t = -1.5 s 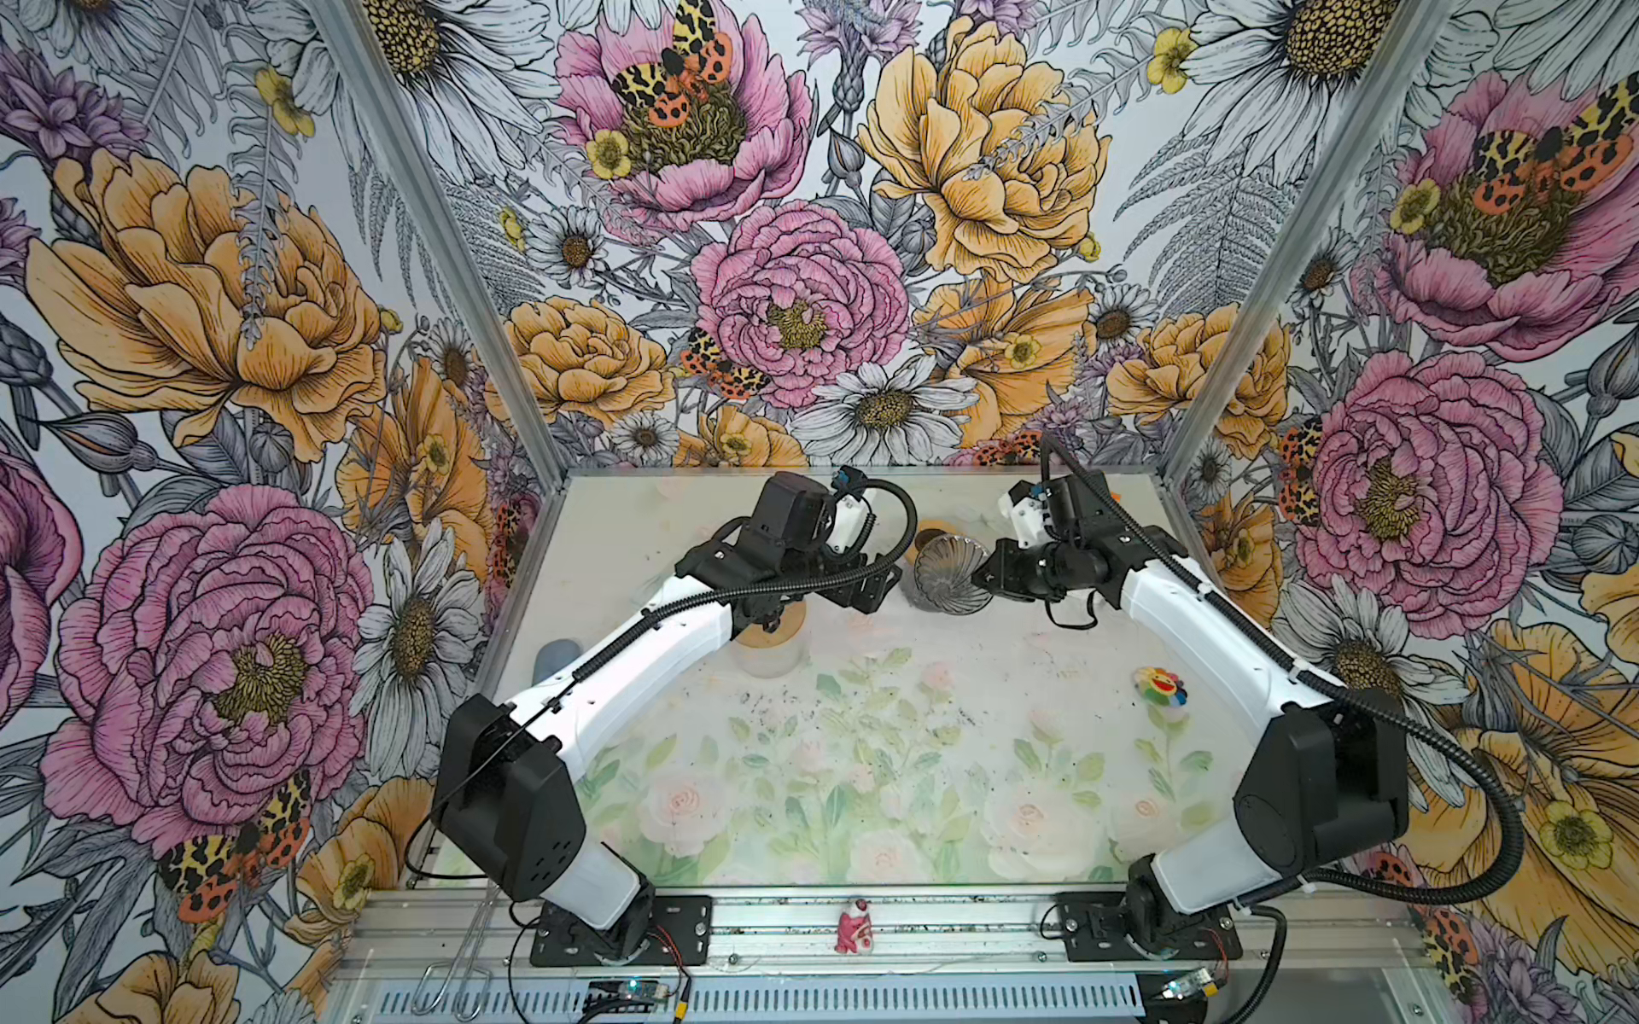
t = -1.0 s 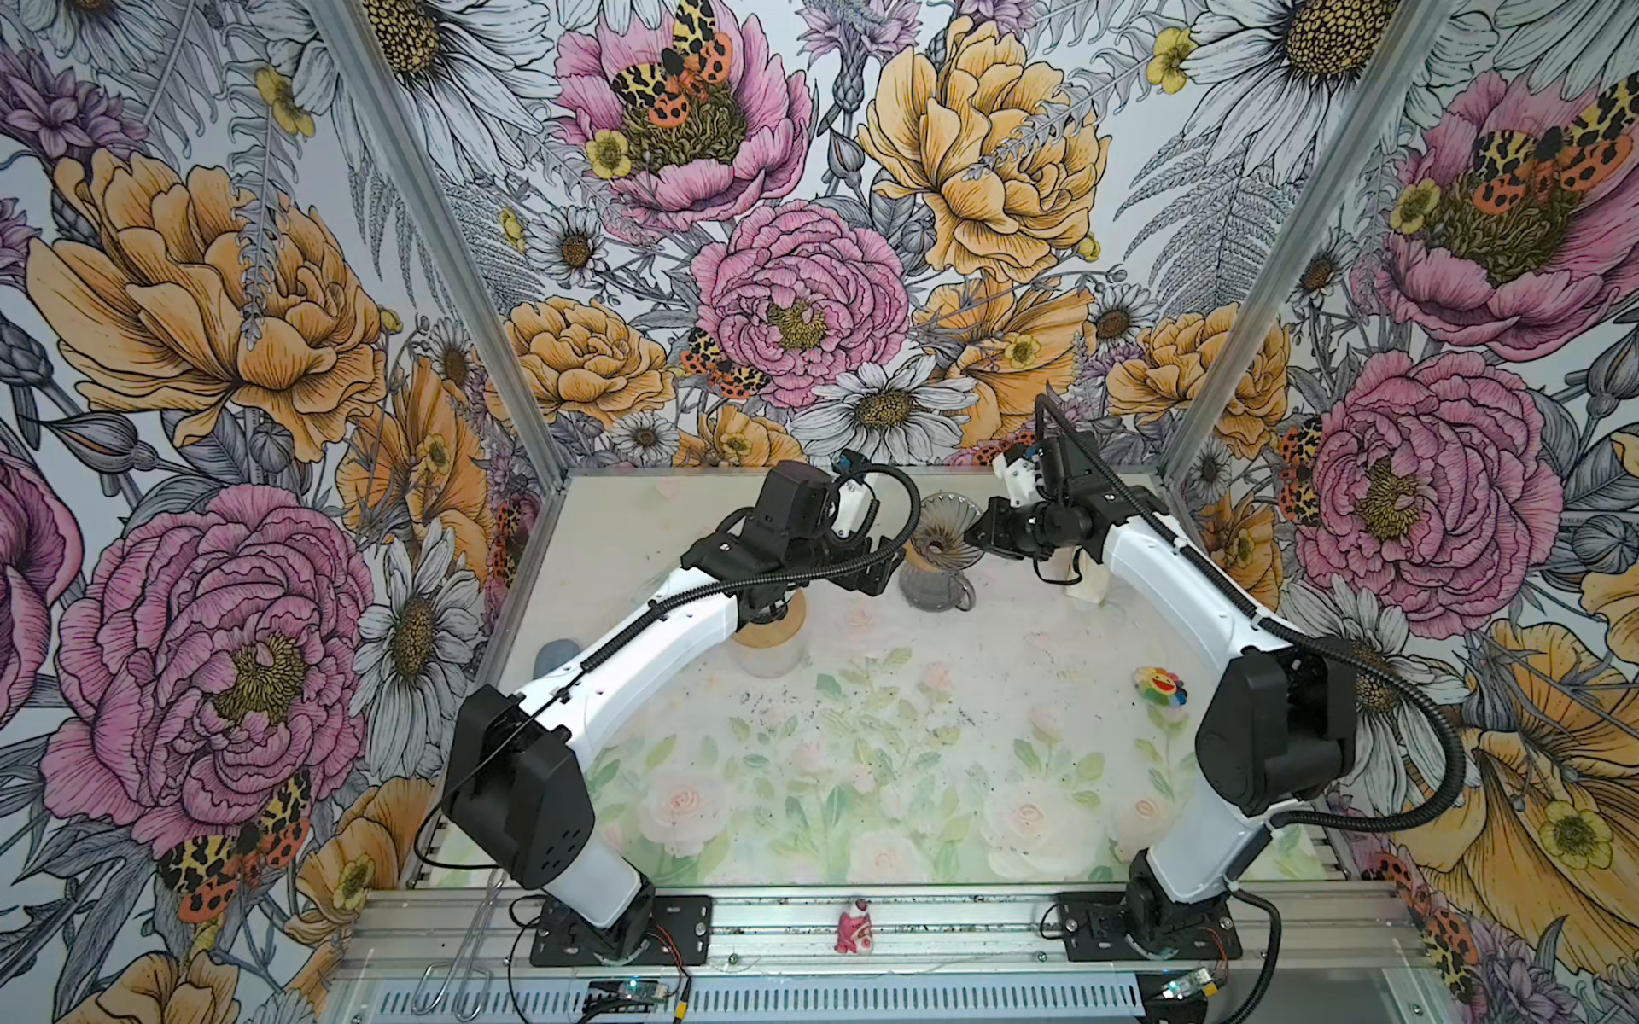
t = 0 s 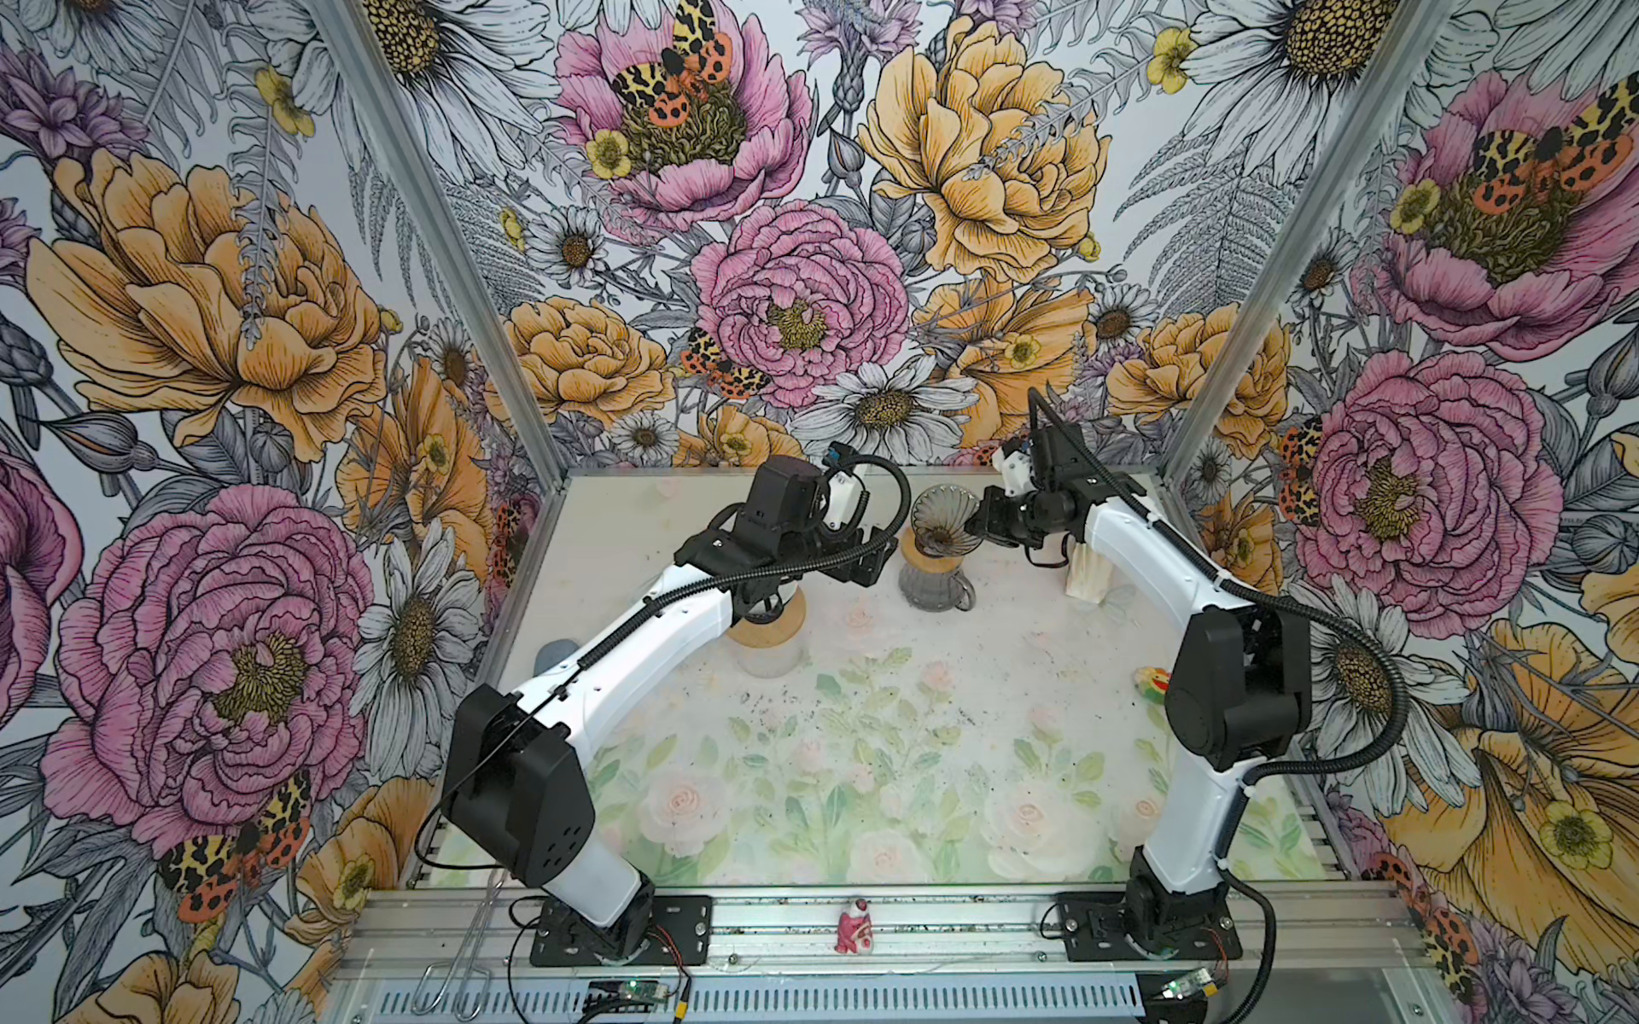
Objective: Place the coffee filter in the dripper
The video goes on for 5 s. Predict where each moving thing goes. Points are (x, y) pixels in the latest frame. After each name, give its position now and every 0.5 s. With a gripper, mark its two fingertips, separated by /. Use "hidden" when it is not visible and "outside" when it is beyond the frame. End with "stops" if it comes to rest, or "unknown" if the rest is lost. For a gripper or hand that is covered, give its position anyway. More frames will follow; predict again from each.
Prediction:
ribbed glass dripper: (945, 522) (945, 536) (945, 550) (947, 572) (950, 589) (940, 594) stops
grey glass mug with wooden collar: (935, 573) (937, 582) (939, 591) (943, 610) (945, 627) (937, 635) stops
robot's left gripper: (835, 520)/(894, 544) (834, 519)/(893, 543) (831, 518)/(890, 542) (832, 521)/(890, 544) (835, 524)/(892, 547) (842, 523)/(899, 546) (846, 517)/(903, 540) (859, 523)/(912, 545) (872, 555)/(911, 569) (881, 584)/(912, 595) (887, 590)/(910, 598)
robot's right gripper: (967, 527)/(970, 528) (964, 537)/(967, 538) (967, 550)/(970, 551) (969, 574)/(973, 575) (973, 591)/(976, 591) (962, 597)/(965, 597) (951, 587)/(959, 587) (959, 572)/(974, 572) (966, 583)/(982, 583) (959, 589)/(974, 590) (960, 588)/(970, 589)

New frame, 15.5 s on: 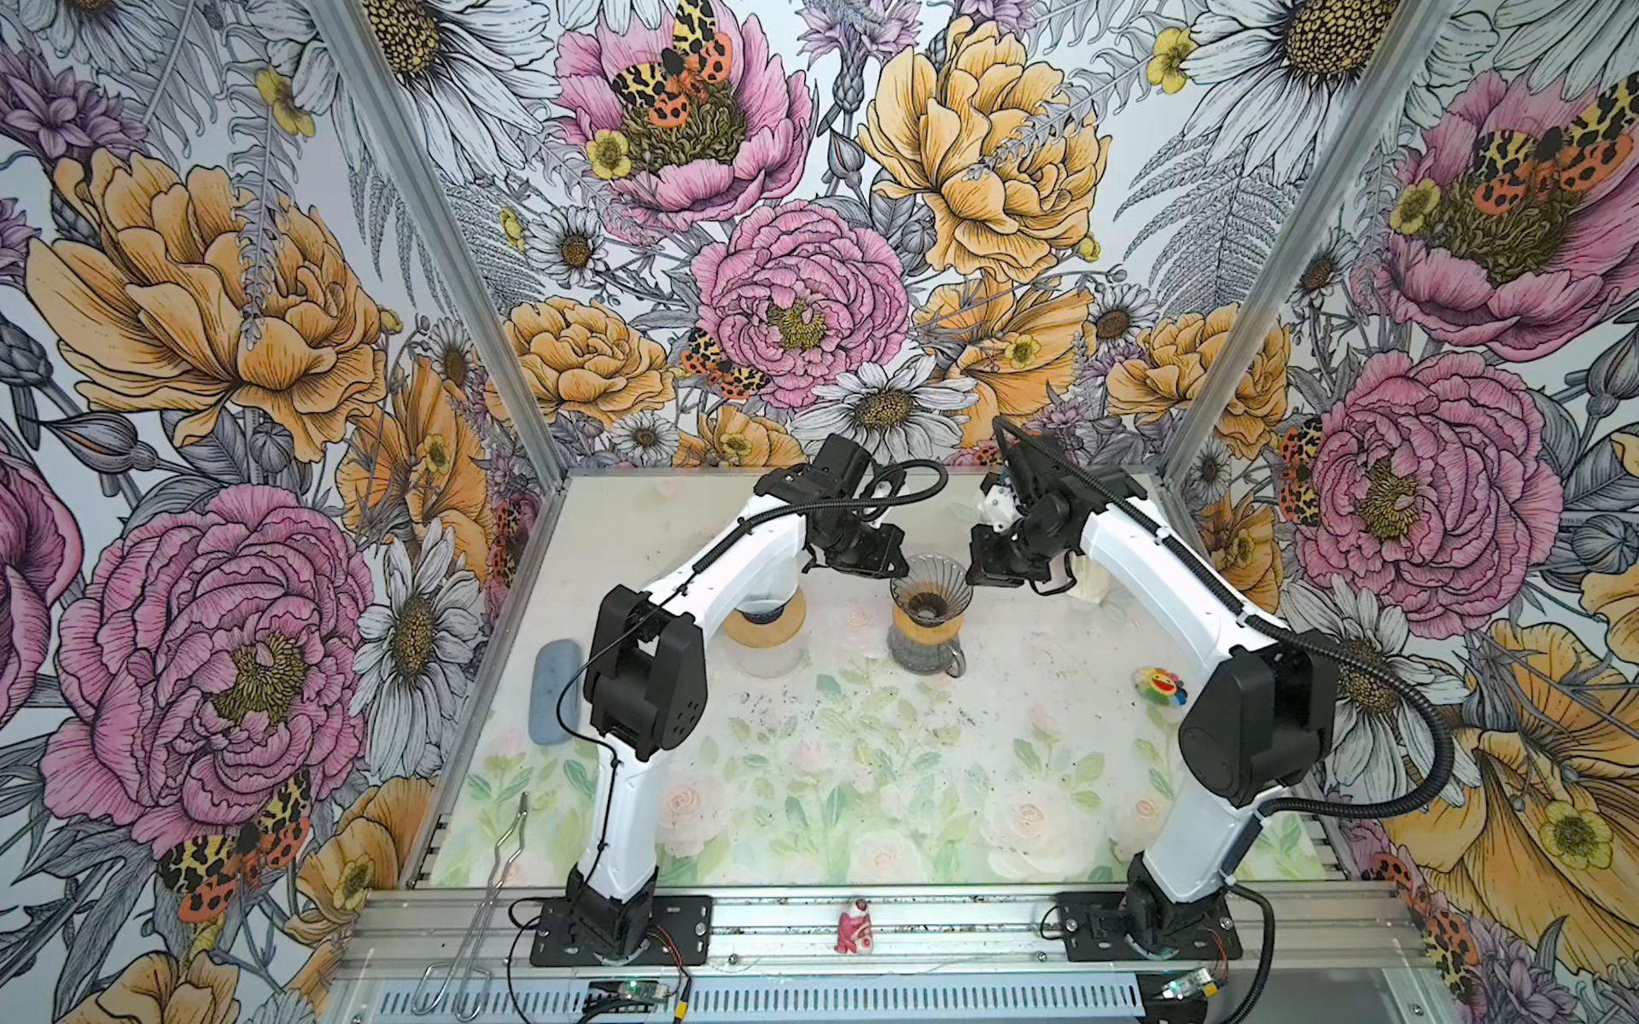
robot's left gripper: (904, 573)/(908, 574) (904, 574)/(908, 574) (903, 574)/(907, 574) (903, 574)/(907, 574) (905, 575)/(908, 575) (897, 579)/(906, 581) (893, 578)/(907, 580) (892, 556)/(918, 560) (868, 516)/(916, 528) (842, 531)/(899, 549) (840, 524)/(898, 541)
robot's right gripper: (969, 580)/(970, 581) (969, 580)/(970, 580) (968, 579)/(969, 580) (968, 579)/(969, 579) (968, 582)/(969, 582) (963, 574)/(968, 575) (963, 568)/(982, 570) (1011, 553)/(1033, 557) (1099, 556)/(1116, 561) (1100, 562)/(1111, 567) (1102, 548)/(1111, 552)

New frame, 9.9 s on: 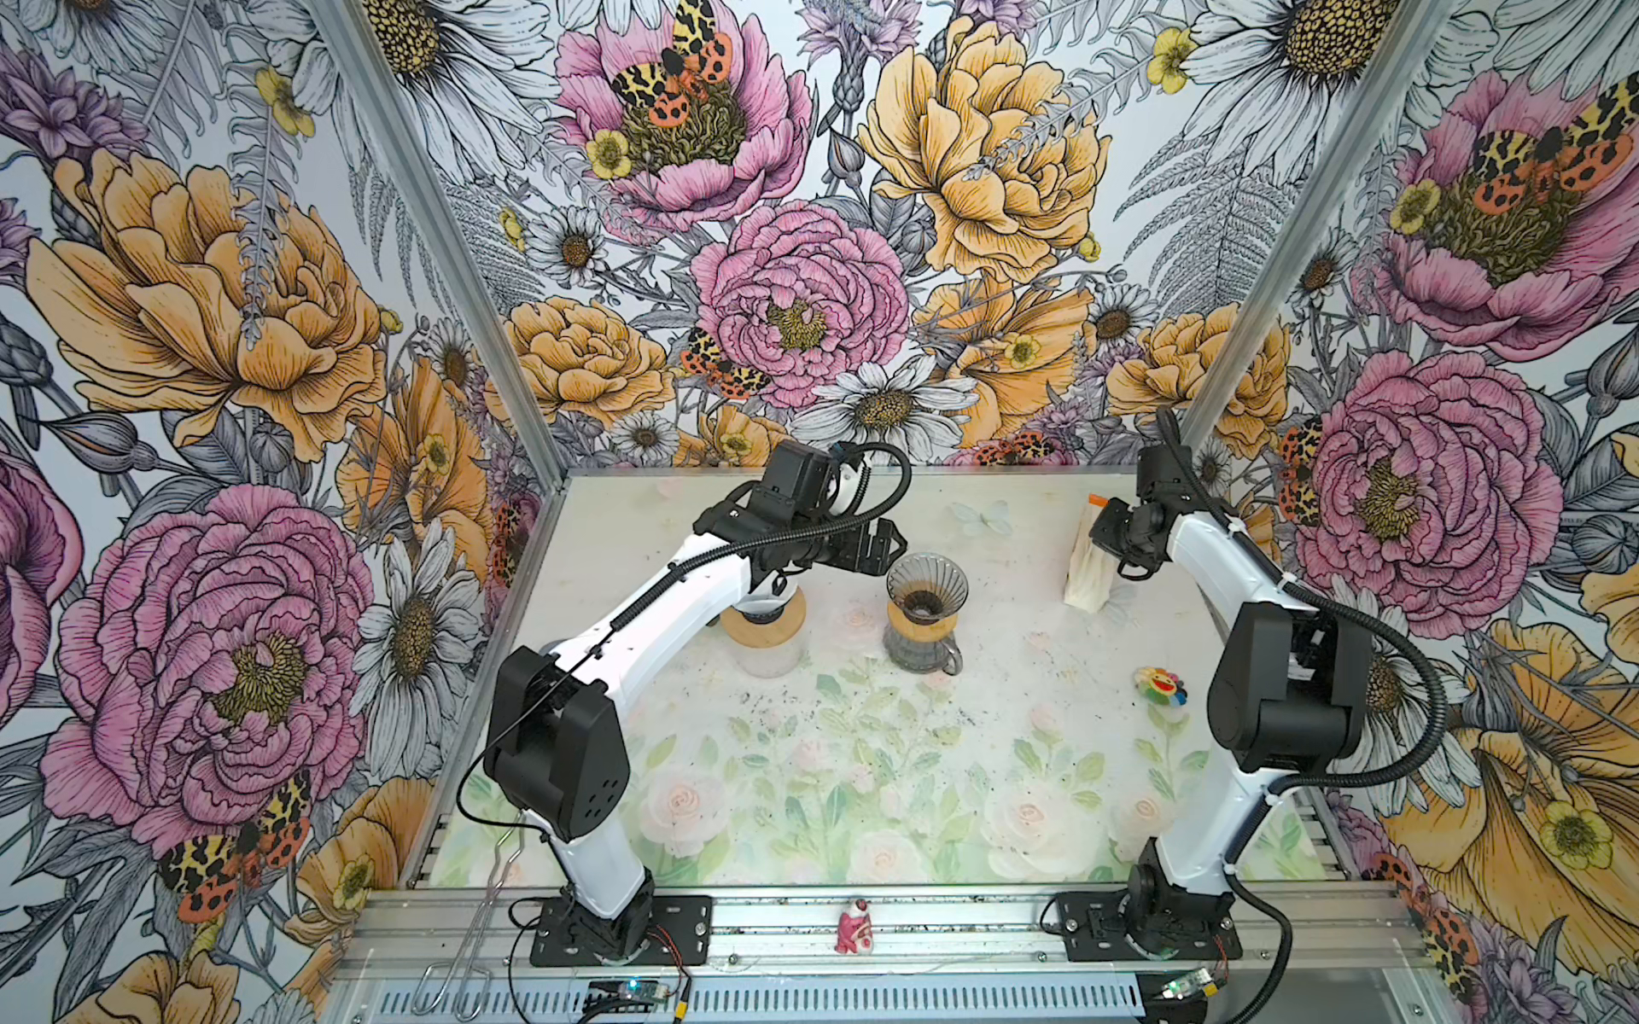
robot's right gripper: (1106, 538)/(1117, 544) (1109, 542)/(1114, 545) (1110, 543)/(1111, 543) (1115, 545)/(1116, 545) (1109, 548)/(1116, 552) (1097, 542)/(1111, 550) (1087, 584)/(1101, 590) (1082, 593)/(1092, 598) stops

